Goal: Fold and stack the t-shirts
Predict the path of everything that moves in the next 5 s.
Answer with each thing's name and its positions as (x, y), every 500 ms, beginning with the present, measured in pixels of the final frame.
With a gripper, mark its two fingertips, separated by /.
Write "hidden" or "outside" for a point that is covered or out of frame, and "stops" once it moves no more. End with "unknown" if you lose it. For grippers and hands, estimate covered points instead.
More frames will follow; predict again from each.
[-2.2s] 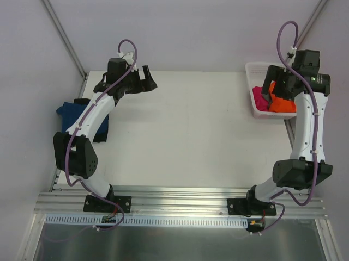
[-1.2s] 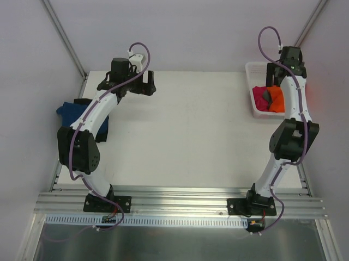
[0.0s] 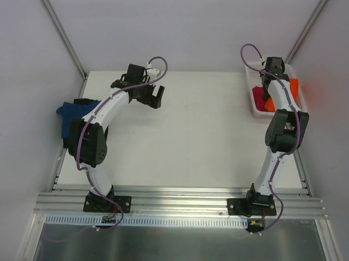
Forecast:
orange t-shirt: (282, 96) (234, 68) (205, 114) (204, 114) (204, 114) (204, 114) (205, 111) (202, 107) (194, 106) (197, 107) (198, 102)
robot's left gripper: (145, 98)/(160, 105) (136, 69)/(155, 74) (125, 60)/(145, 63) (124, 60)/(144, 64) (134, 67)/(153, 72) (141, 71)/(160, 78) (133, 68)/(152, 74) (102, 48)/(124, 49) (100, 47)/(122, 47) (100, 49)/(122, 49) (94, 52)/(116, 51)
robot's right gripper: (275, 92)/(275, 92) (247, 53)/(247, 53) (217, 94)/(233, 90) (210, 110)/(221, 110) (219, 106)/(231, 108) (226, 106)/(235, 106) (228, 99)/(228, 99) (208, 70)/(208, 70) (193, 69)/(193, 69) (221, 68)/(221, 68) (197, 72)/(197, 72)

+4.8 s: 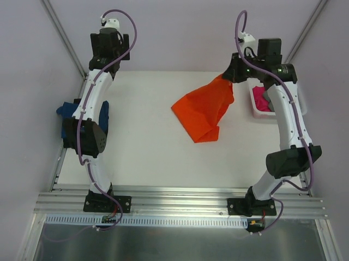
orange t-shirt: (206, 108) (188, 95) (169, 112) (185, 123) (186, 124) (186, 124) (186, 124) (186, 123) (193, 119) (215, 114) (219, 122)
robot's left gripper: (100, 51)/(121, 51) (85, 51)/(107, 49) (82, 52)/(104, 49) (85, 53)/(107, 52) (96, 57)/(117, 56) (119, 90)/(139, 93) (126, 113)/(145, 115) (130, 109)/(148, 111) (133, 109)/(151, 112) (131, 107)/(149, 110) (128, 103)/(147, 107)
robot's right gripper: (222, 76)/(222, 76) (178, 45)/(178, 45) (200, 66)/(200, 66) (218, 111)/(232, 110) (214, 121)/(227, 119) (215, 131)/(228, 127) (221, 135)/(234, 131) (221, 130)/(228, 128) (225, 107)/(225, 107) (226, 86)/(226, 86) (216, 86)/(216, 86)

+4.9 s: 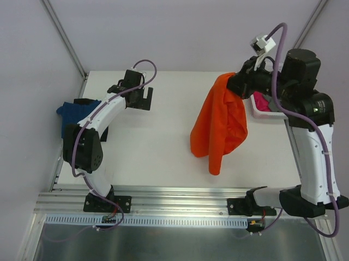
orange t-shirt: (220, 121) (213, 126) (207, 131) (200, 135) (200, 135) (200, 135) (195, 127) stops
robot's left gripper: (128, 104)/(147, 108) (132, 100)/(150, 104) (146, 110)/(162, 117) (148, 111)/(164, 117) (146, 107)/(163, 114) (146, 107)/(162, 114) (148, 111)/(164, 119) (154, 124)/(169, 133) (164, 128)/(173, 143) (176, 121)/(183, 137) (183, 130)/(189, 143)
robot's right gripper: (221, 81)/(221, 81) (213, 109)/(222, 110) (216, 100)/(225, 101) (209, 118)/(217, 119) (205, 124)/(210, 125) (196, 112)/(196, 112) (179, 97)/(186, 99) (198, 98)/(206, 101) (198, 101)/(205, 103) (206, 96)/(214, 99) (215, 94)/(223, 99)

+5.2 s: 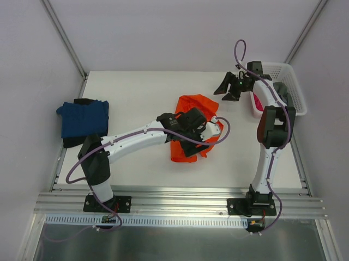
robot's left gripper: (189, 140)/(194, 154) (186, 156)/(192, 168) (190, 152)/(195, 162) (190, 141)/(195, 151) (186, 146)/(190, 154) (187, 150)/(188, 151) (192, 144)/(192, 144) (179, 131)/(179, 131) (167, 123)/(167, 123) (166, 118)/(166, 119) (166, 119)/(166, 119)
robot's right gripper: (215, 94)/(222, 99) (219, 94)/(227, 99) (219, 96)/(227, 101) (219, 96)/(227, 101) (218, 96)/(226, 101) (218, 96)/(226, 101) (218, 98)/(226, 103) (213, 99)/(222, 102) (192, 107)/(199, 108) (199, 105)/(207, 103) (197, 105)/(206, 100)

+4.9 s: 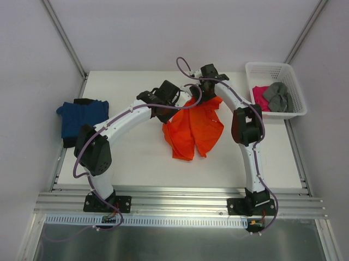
orange t-shirt: (194, 126) (194, 126) (194, 126) (194, 126) (194, 126) (194, 126) (194, 126) (194, 125) (195, 123) (186, 105) (197, 98)
robot's left gripper: (166, 119)/(166, 119) (166, 119)/(166, 119) (166, 119)/(166, 119) (167, 118)/(167, 118) (167, 118)/(167, 118) (167, 118)/(167, 119) (168, 118)/(168, 118) (168, 118)/(169, 118) (162, 110)/(162, 111) (138, 62)/(139, 62) (127, 58)/(127, 59)
robot's right gripper: (198, 105)/(206, 100) (195, 106)/(203, 101) (214, 107)/(222, 103) (215, 109)/(222, 106) (213, 112)/(219, 109) (214, 109)/(221, 105) (215, 108)/(220, 106) (218, 107)/(218, 106) (228, 90)/(228, 90) (237, 72)/(237, 72) (269, 63)/(269, 63)

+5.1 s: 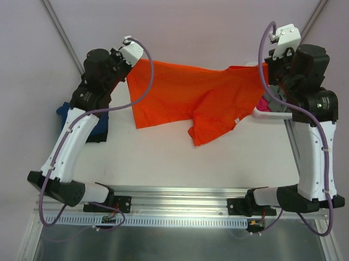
orange t-shirt: (198, 97) (192, 108) (190, 111) (196, 104) (198, 98) (197, 88) (195, 78) (199, 88) (192, 120) (189, 118) (187, 113)
robot's left gripper: (124, 58)/(125, 58) (101, 61)/(102, 61) (121, 61)/(121, 62) (112, 67)/(113, 67) (104, 71)/(105, 72) (127, 57)/(128, 58) (125, 46)/(126, 46) (104, 61)/(105, 61) (105, 65)/(106, 66) (131, 79)/(131, 79) (131, 78)/(131, 78)
robot's right gripper: (272, 65)/(272, 65) (295, 79)/(295, 79) (272, 62)/(272, 62) (285, 66)/(285, 66) (308, 85)/(308, 85) (287, 43)/(287, 43) (273, 45)/(273, 45) (297, 75)/(297, 75) (298, 80)/(298, 80) (258, 75)/(258, 75) (240, 73)/(240, 73)

